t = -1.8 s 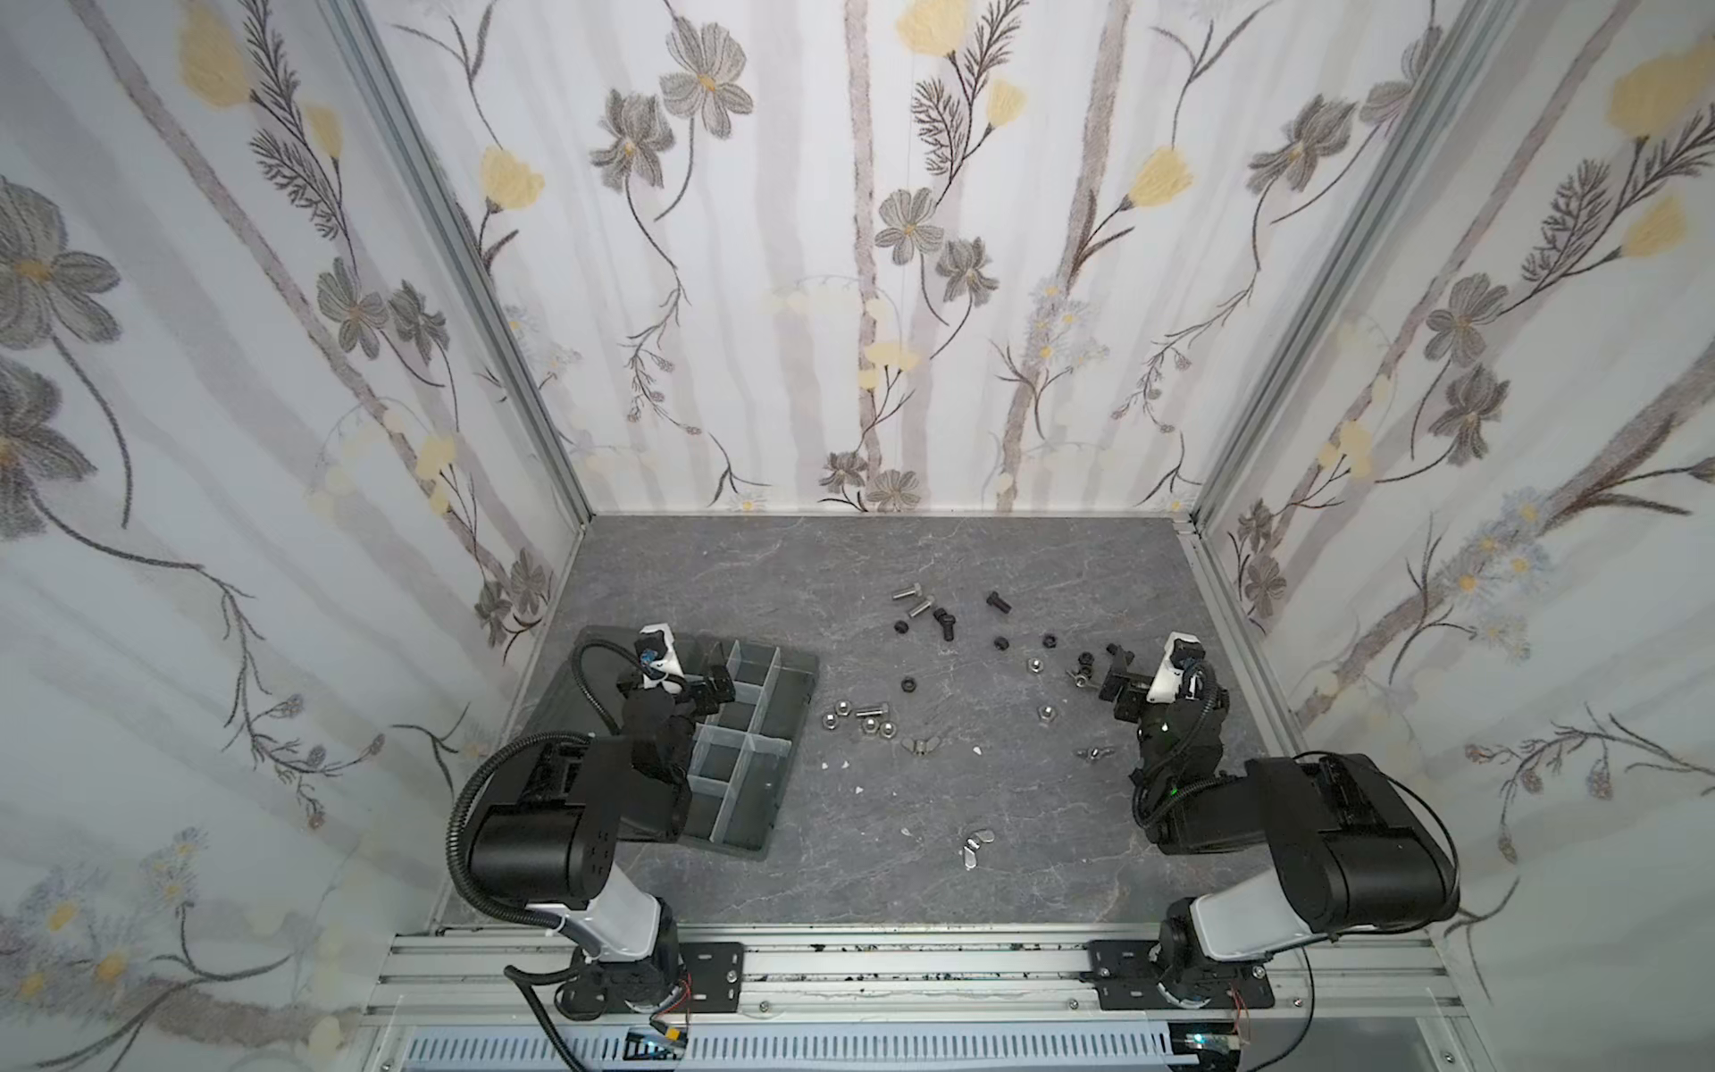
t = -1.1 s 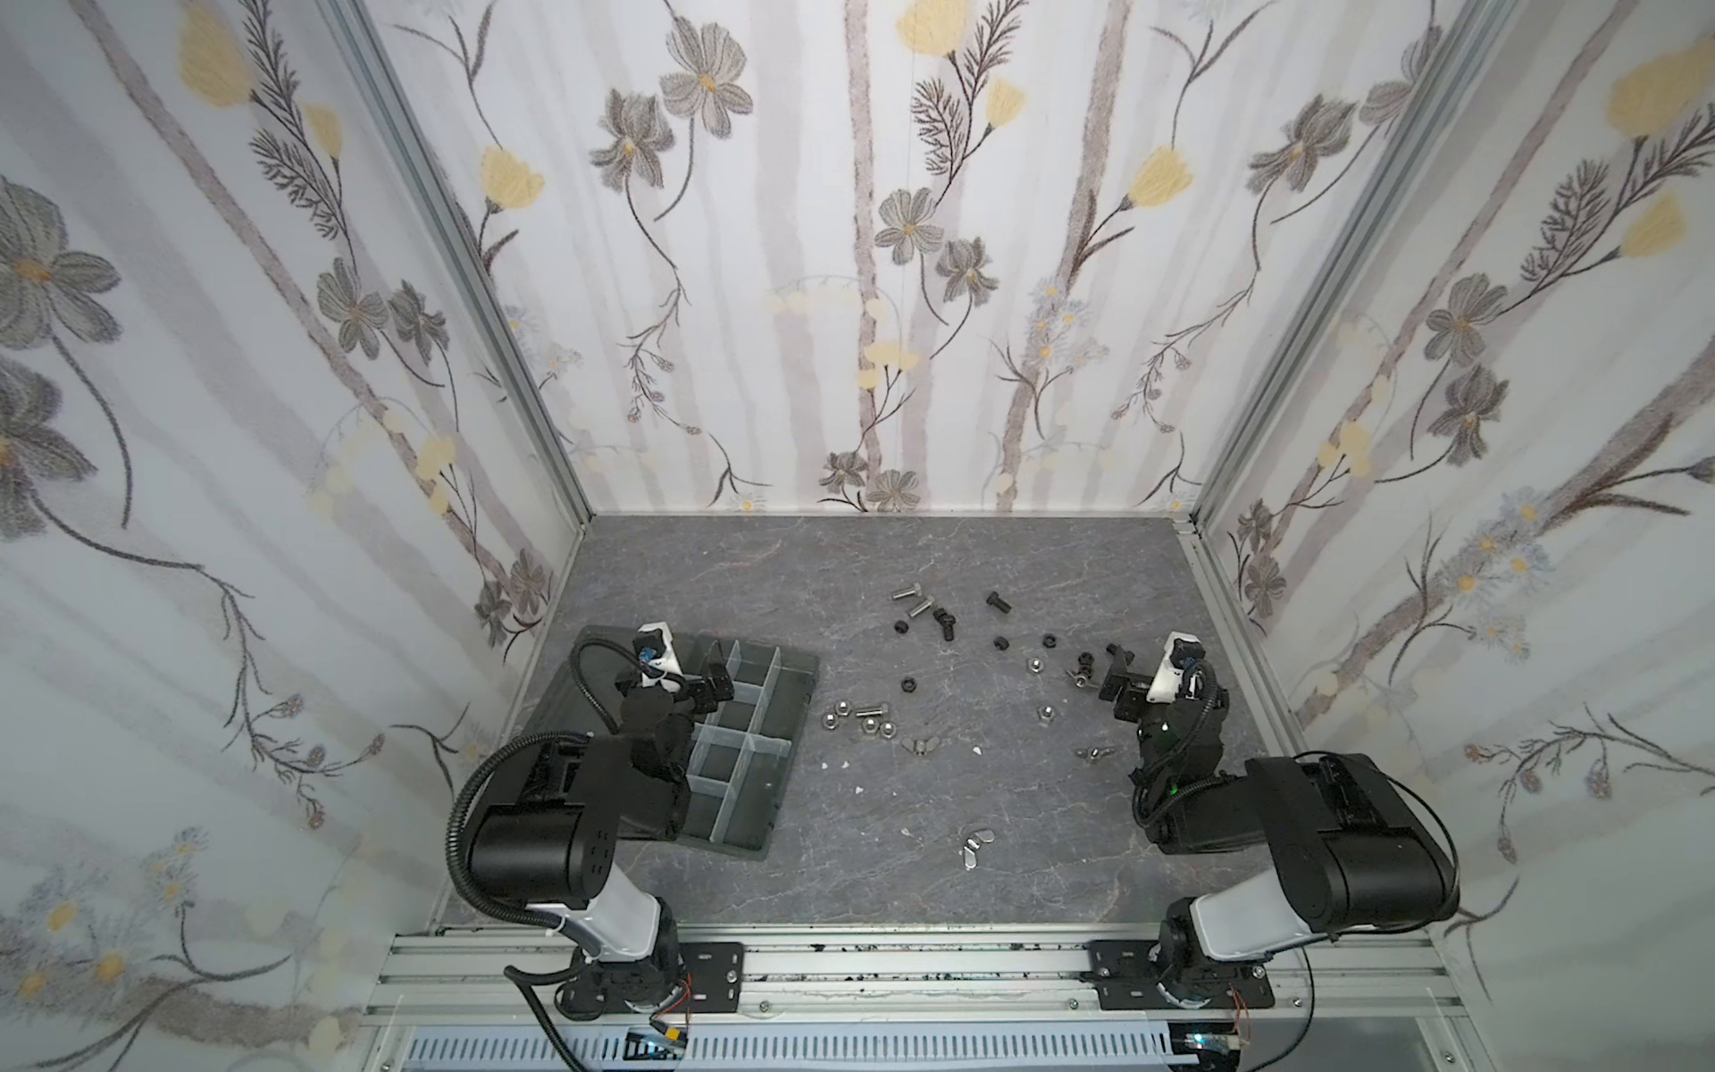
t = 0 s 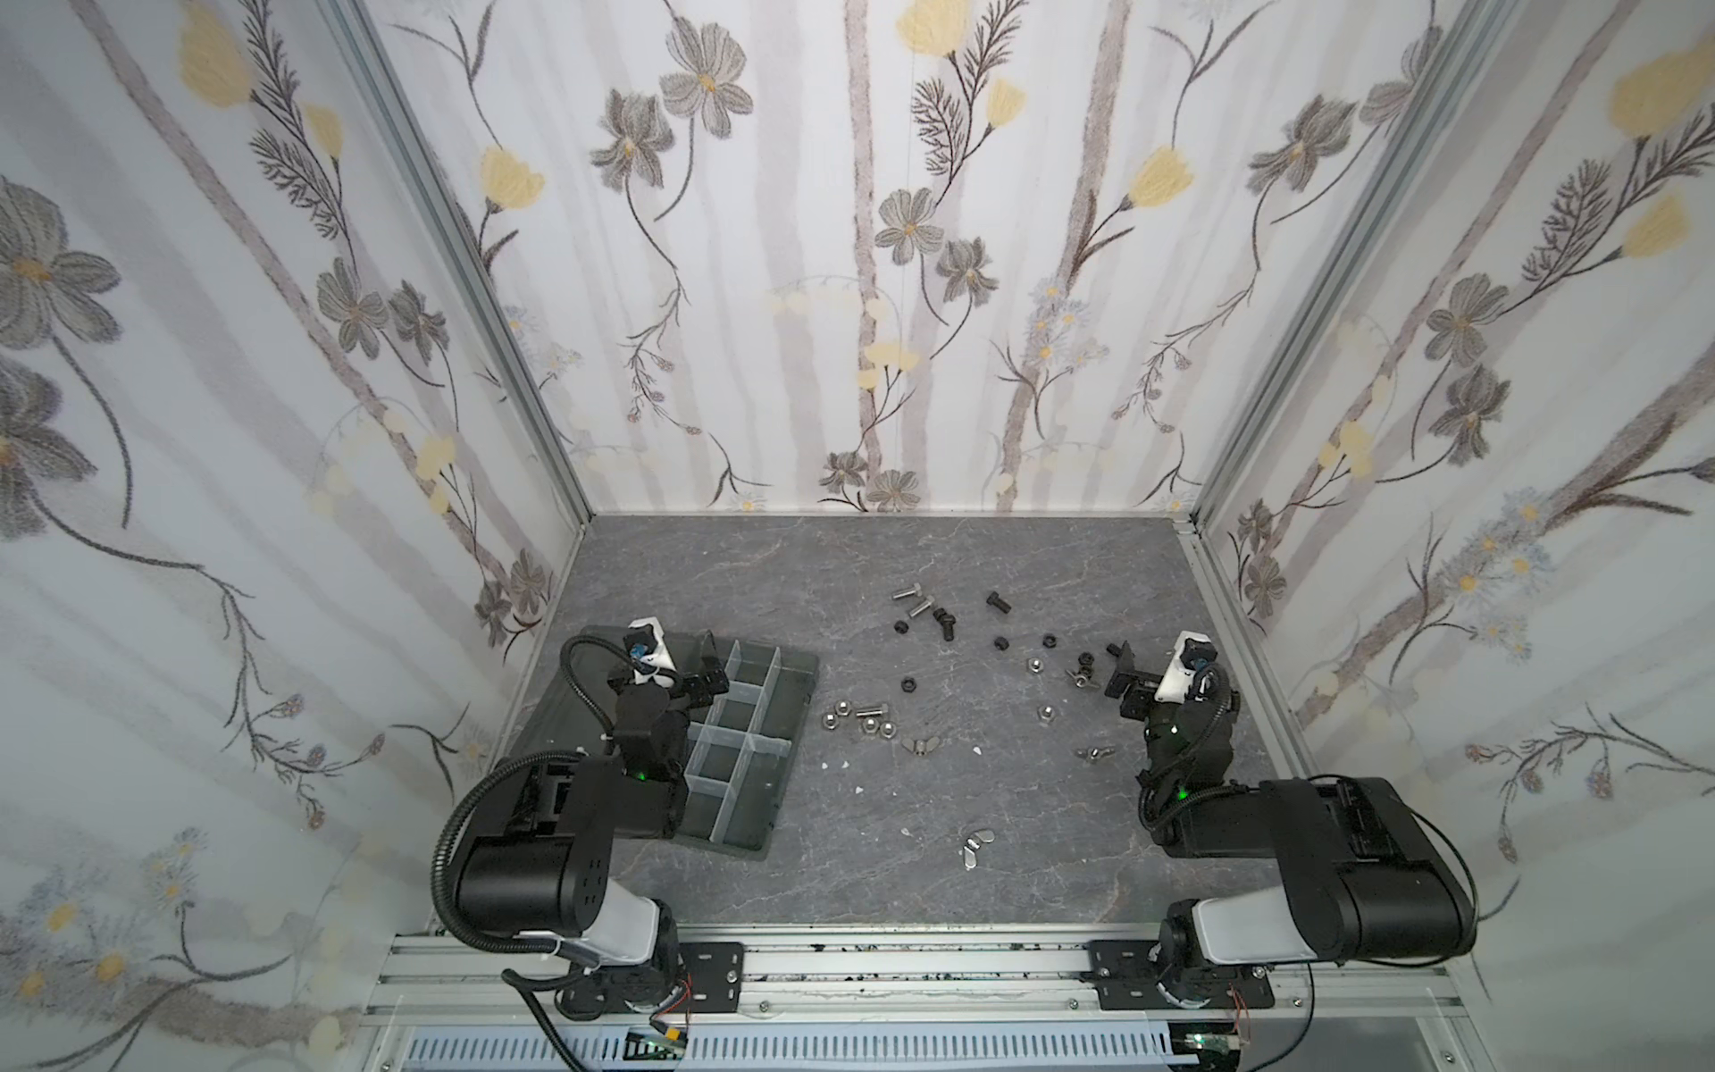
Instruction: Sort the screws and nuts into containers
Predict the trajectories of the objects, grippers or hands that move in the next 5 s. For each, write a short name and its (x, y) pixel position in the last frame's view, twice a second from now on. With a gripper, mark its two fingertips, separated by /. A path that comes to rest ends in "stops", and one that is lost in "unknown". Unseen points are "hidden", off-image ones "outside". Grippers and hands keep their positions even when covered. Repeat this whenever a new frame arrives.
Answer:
robot's left gripper: (636, 648)/(703, 635) (607, 604)/(678, 582) (696, 604)/(769, 595) (711, 638)/(781, 624) (705, 641)/(774, 624) (728, 652)/(794, 638) (734, 652)/(800, 640) (733, 651)/(799, 638) (724, 648)/(790, 634) (705, 652)/(771, 636) (681, 653)/(748, 636)
robot's right gripper: (1126, 644)/(1194, 658) (1134, 605)/(1204, 620) (1053, 621)/(1113, 621) (968, 613)/(1020, 603) (908, 597)/(952, 586) (891, 584)/(931, 574) (887, 591)/(927, 582) (893, 594)/(919, 588) (892, 584)/(916, 577) (833, 595)/(858, 585) (766, 629)/(789, 616)

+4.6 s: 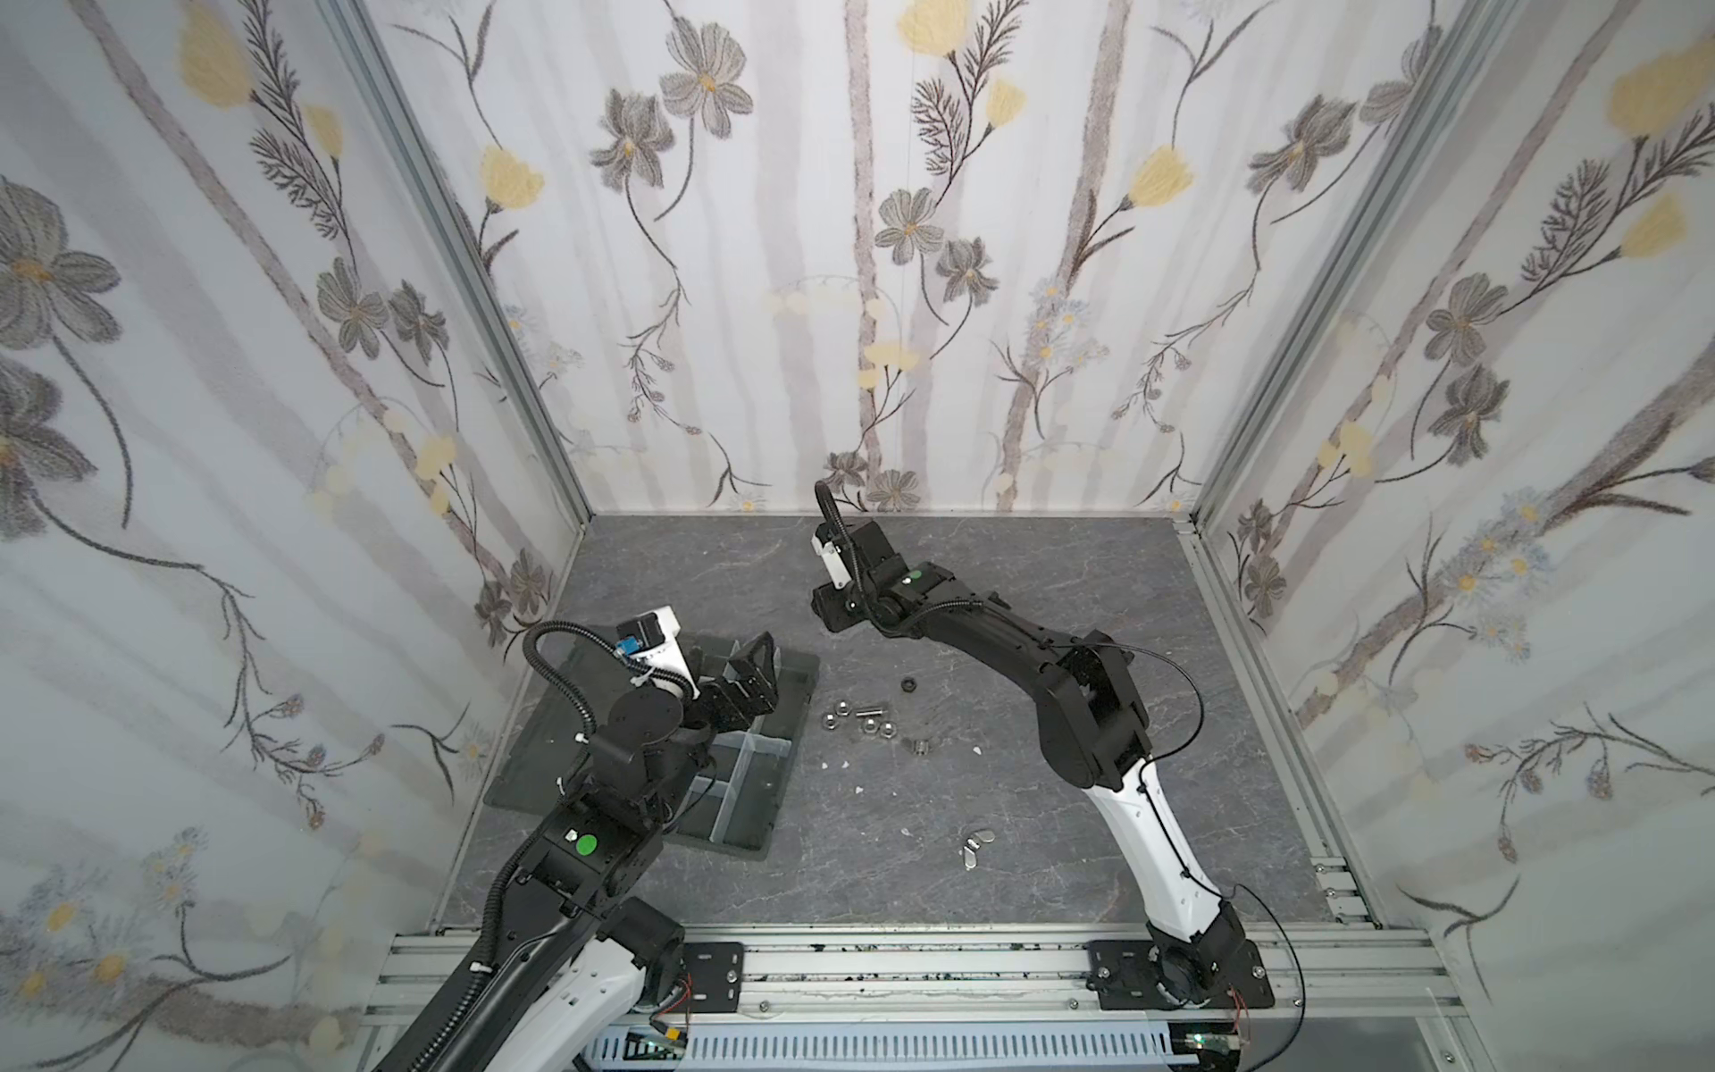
robot's left gripper: (702, 653)/(768, 637) (677, 652)/(745, 635) (677, 656)/(744, 638) (678, 659)/(746, 642) (701, 630)/(775, 620) (761, 612)/(828, 611) (825, 605)/(880, 612) (867, 596)/(911, 609) (895, 603)/(926, 618) (904, 607)/(926, 619) (911, 605)/(921, 610)
robot's right gripper: (819, 602)/(843, 592) (754, 635)/(777, 622) (741, 665)/(763, 651) (729, 662)/(760, 643) (763, 639)/(795, 622) (891, 615)/(923, 610) (976, 625)/(1006, 627) (1011, 666)/(1035, 671) (1035, 654)/(1059, 660) stops

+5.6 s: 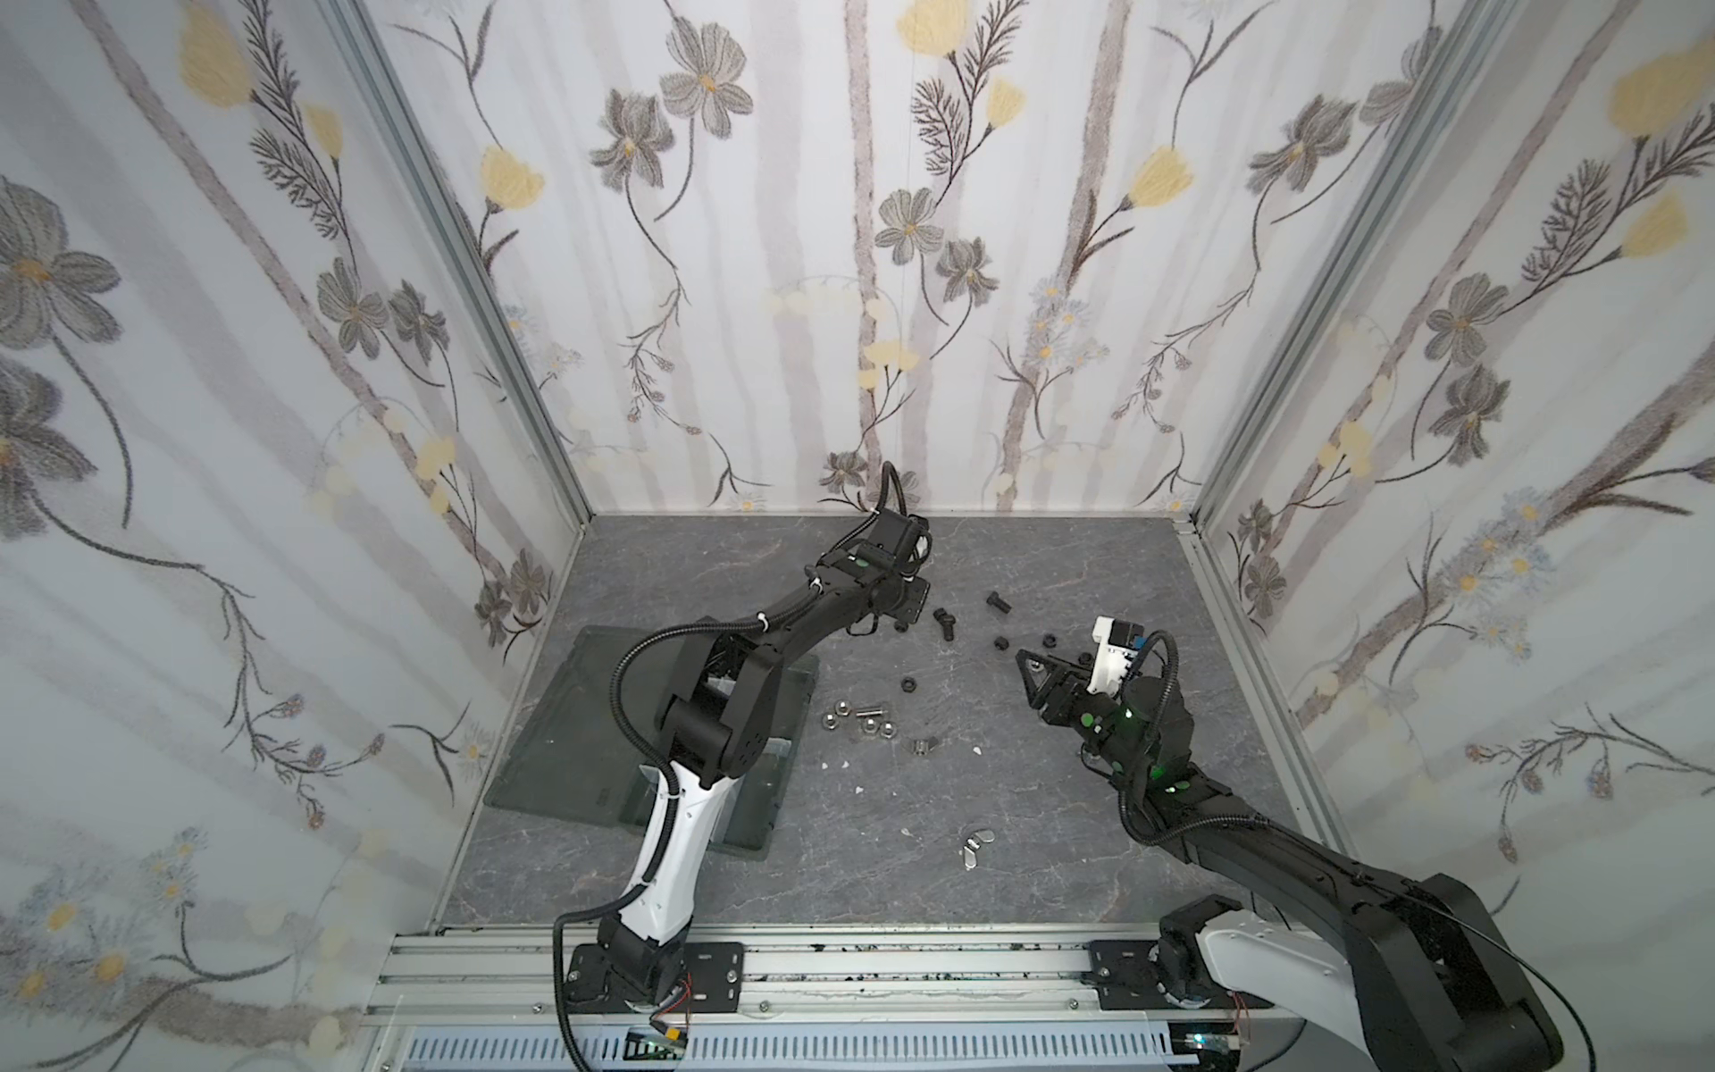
robot's left gripper: (905, 595)/(911, 597) (881, 610)/(888, 612) (814, 640)/(821, 641) (749, 664)/(757, 663) (743, 658)/(751, 656) (738, 651)/(767, 644) (758, 627)/(824, 620) (755, 620)/(825, 618) (714, 620)/(789, 617) (696, 642)/(771, 638) (694, 646)/(768, 642)
robot's right gripper: (1018, 654)/(1043, 660) (979, 659)/(1004, 661) (970, 674)/(997, 673) (964, 682)/(991, 681) (959, 691)/(986, 689) (961, 688)/(989, 686) (977, 680)/(1010, 680) (965, 689)/(998, 685) (873, 708)/(915, 695) (848, 708)/(891, 696) (850, 716)/(891, 705)

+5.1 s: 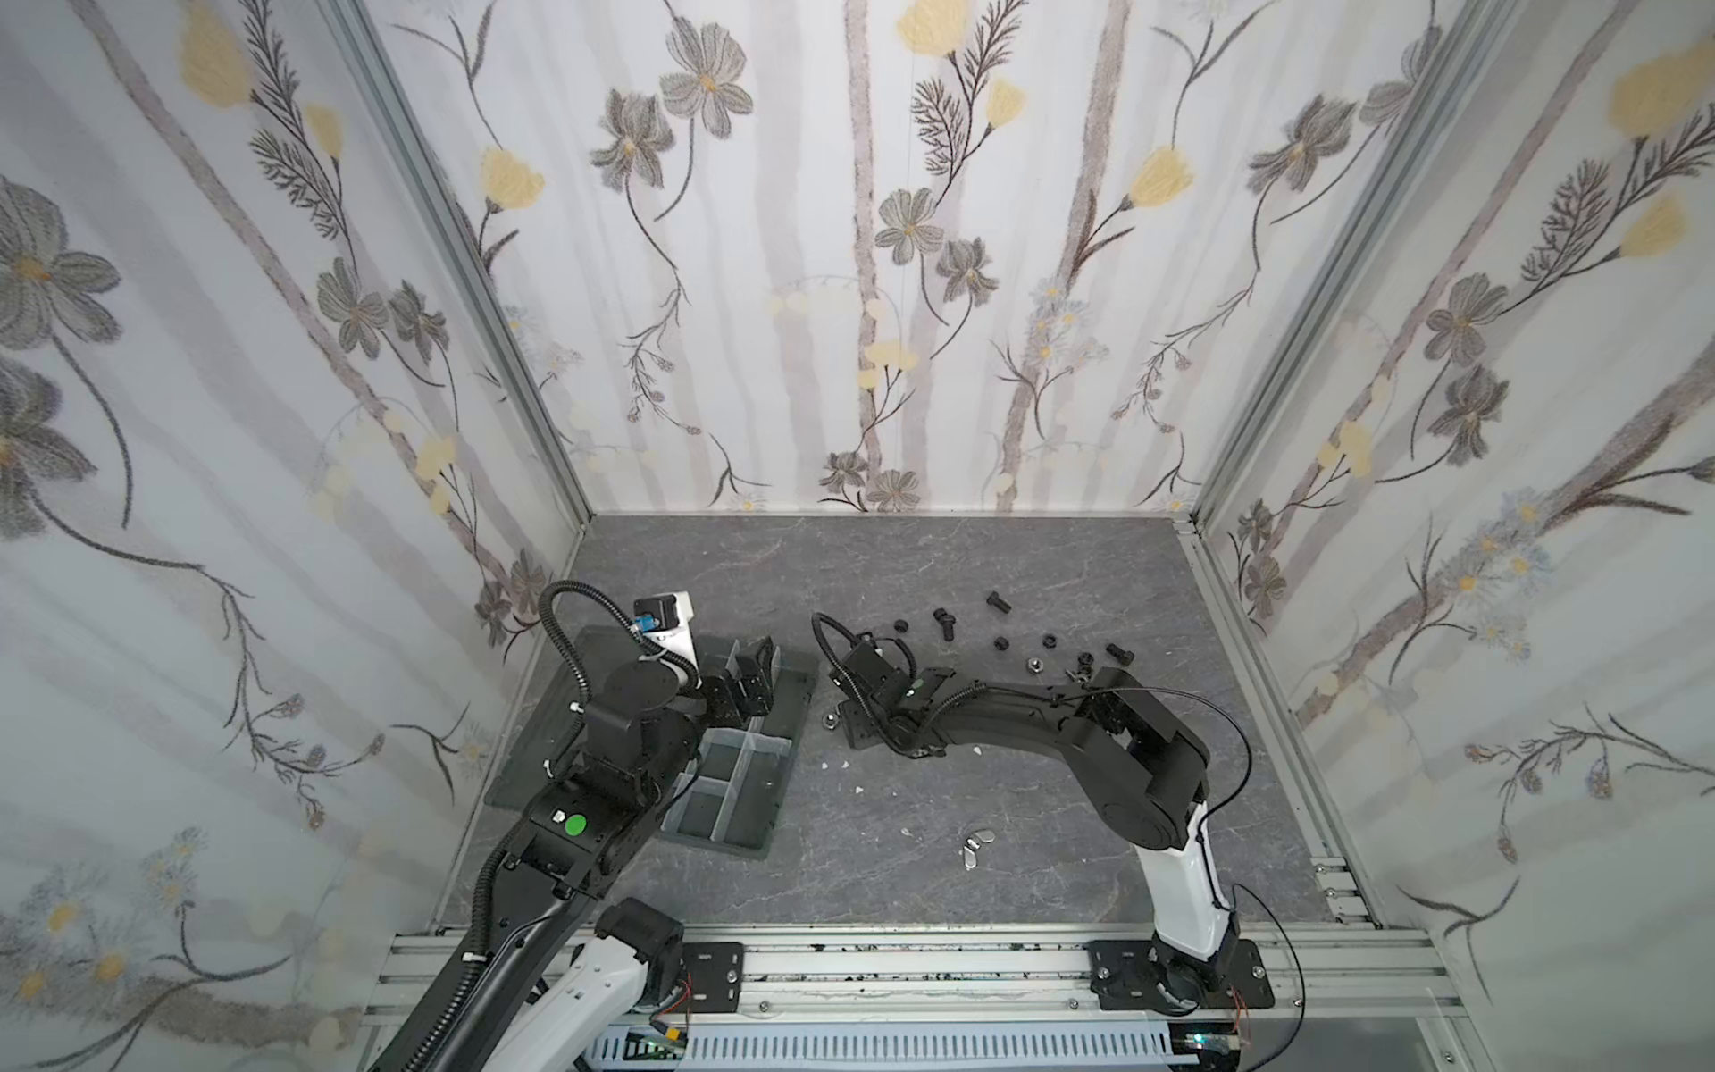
robot's left gripper: (694, 646)/(768, 642) (690, 646)/(765, 641) (686, 647)/(763, 642) (675, 646)/(751, 639) (662, 645)/(739, 635) (661, 644)/(737, 632) (668, 645)/(743, 634) (694, 634)/(763, 628) (764, 627)/(827, 628) (825, 633)/(878, 639) (878, 667)/(919, 677)
robot's right gripper: (852, 719)/(891, 707) (858, 713)/(885, 705) (852, 700)/(880, 691) (811, 667)/(838, 657) (770, 655)/(796, 644) (741, 653)/(766, 643) (728, 656)/(761, 643) (758, 636)/(791, 627) (875, 626)/(905, 625) (988, 653)/(1016, 658) (1011, 659)/(1040, 667)

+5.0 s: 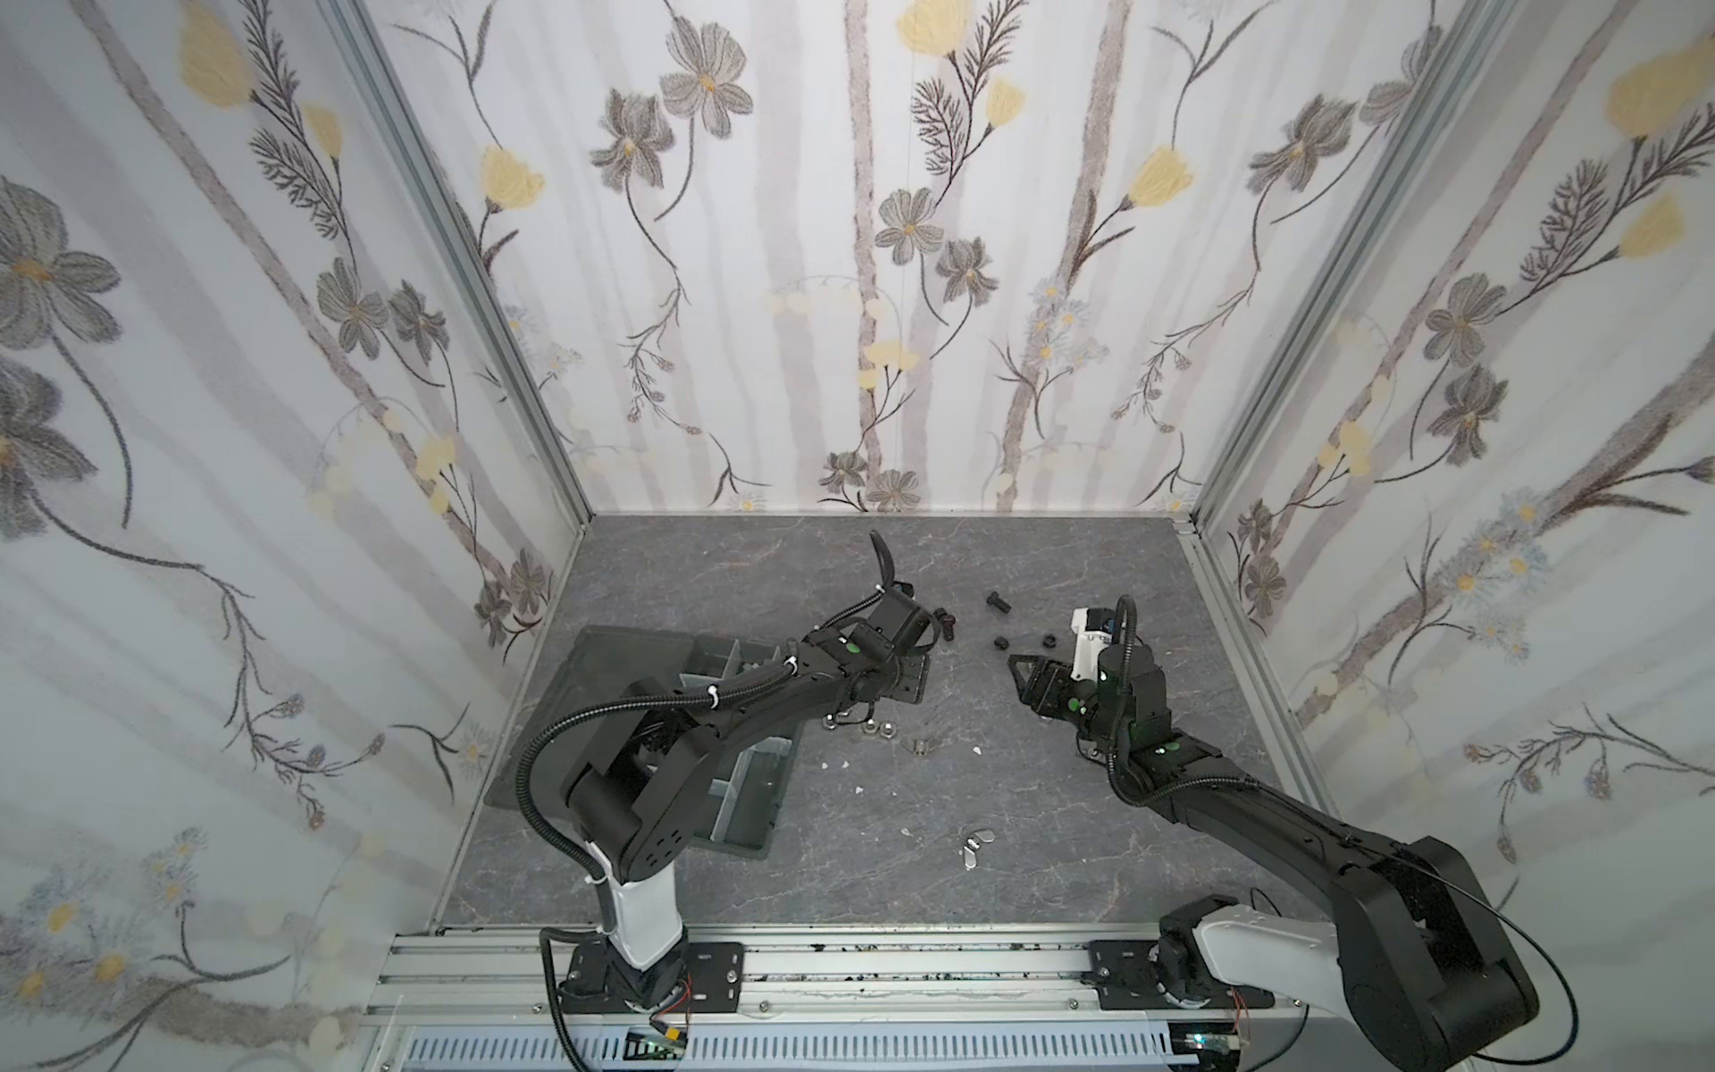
robot's left gripper: (876, 664)/(918, 675) (899, 683)/(930, 692) (899, 692)/(925, 700) (904, 685)/(923, 691) (905, 680)/(918, 683) (861, 663)/(874, 665) (797, 679)/(810, 679) (781, 685)/(805, 685) (768, 651)/(817, 650) (744, 631)/(815, 632) (728, 638)/(802, 644)
robot's right gripper: (1010, 660)/(1039, 667) (1018, 653)/(1047, 662) (1018, 654)/(1047, 663) (1018, 655)/(1047, 663) (1018, 655)/(1047, 663) (1007, 663)/(1036, 671) (1003, 664)/(1030, 672) (1002, 664)/(1029, 671) (971, 650)/(1001, 653) (925, 642)/(957, 643) (899, 628)/(933, 626)

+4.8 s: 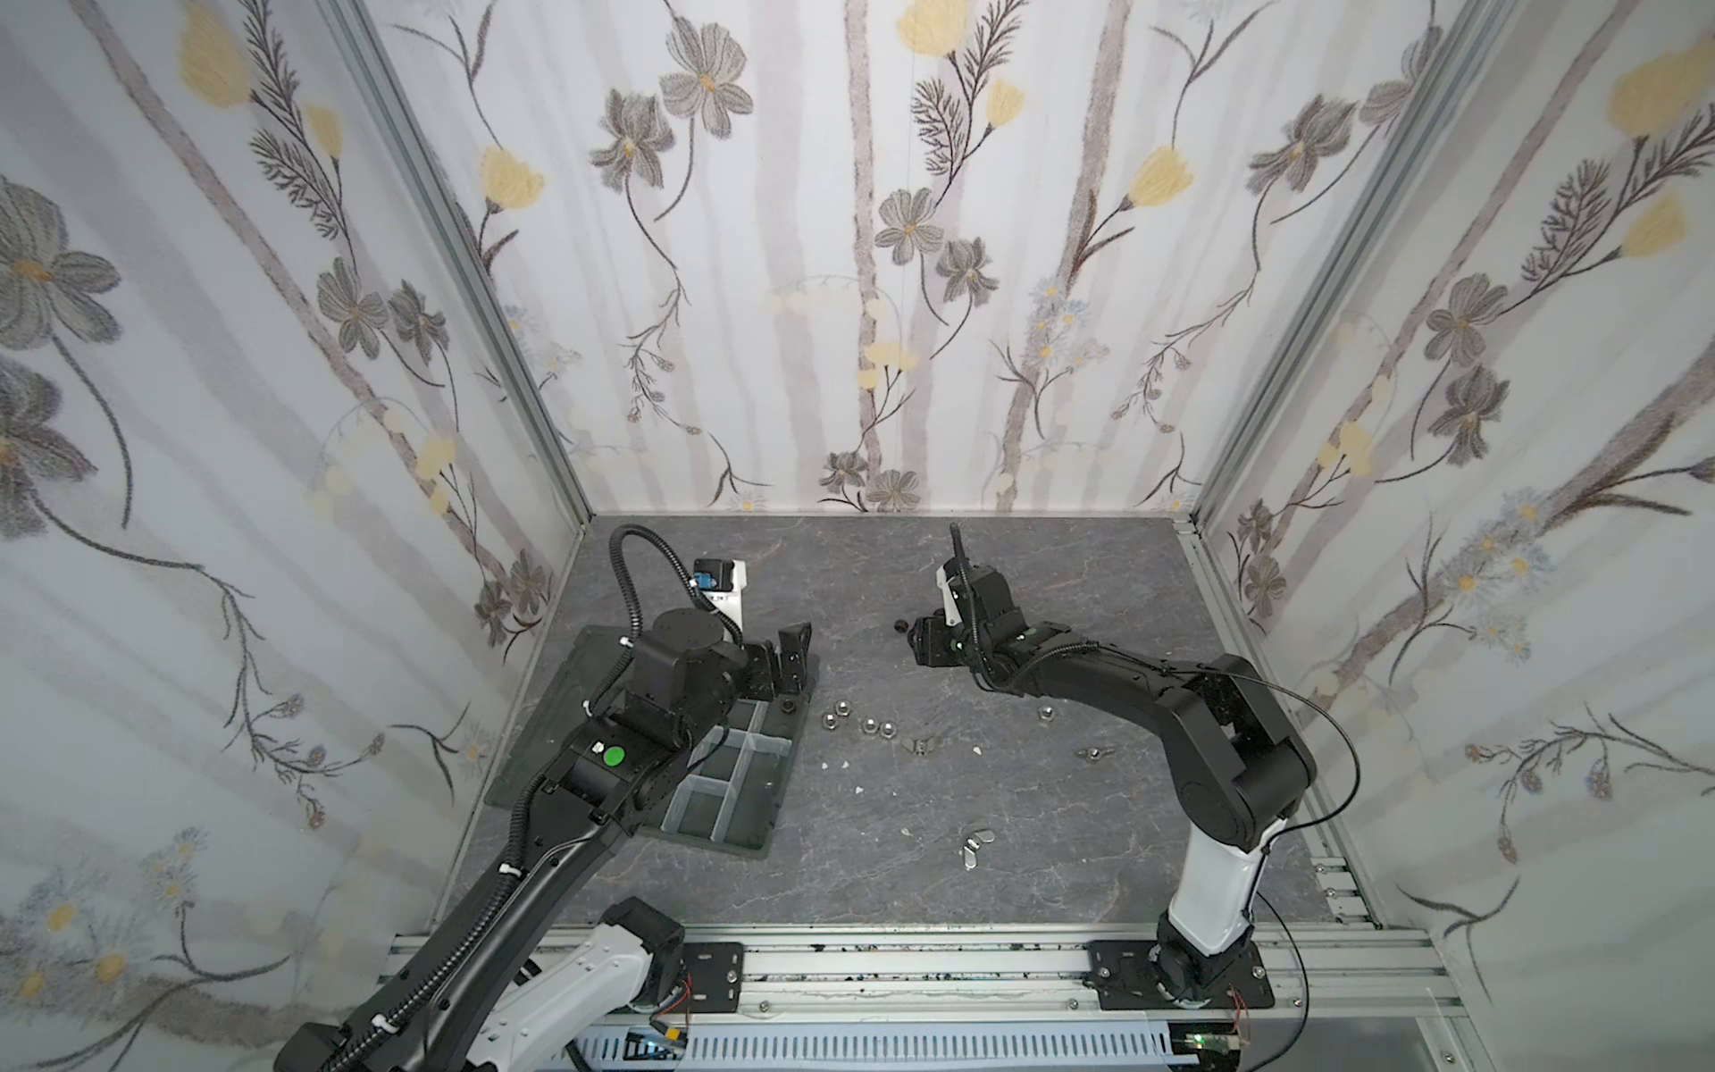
robot's left gripper: (734, 623)/(808, 628) (718, 641)/(792, 646) (713, 640)/(789, 644) stops
robot's right gripper: (911, 635)/(945, 635) (889, 619)/(922, 615) (876, 618)/(907, 614) (876, 624)/(905, 620) (883, 629)/(906, 624) (885, 632)/(906, 627) (887, 626)/(901, 623) (890, 626)/(898, 624) (885, 613)/(892, 611) (885, 621)/(905, 616) (889, 627)/(905, 622)

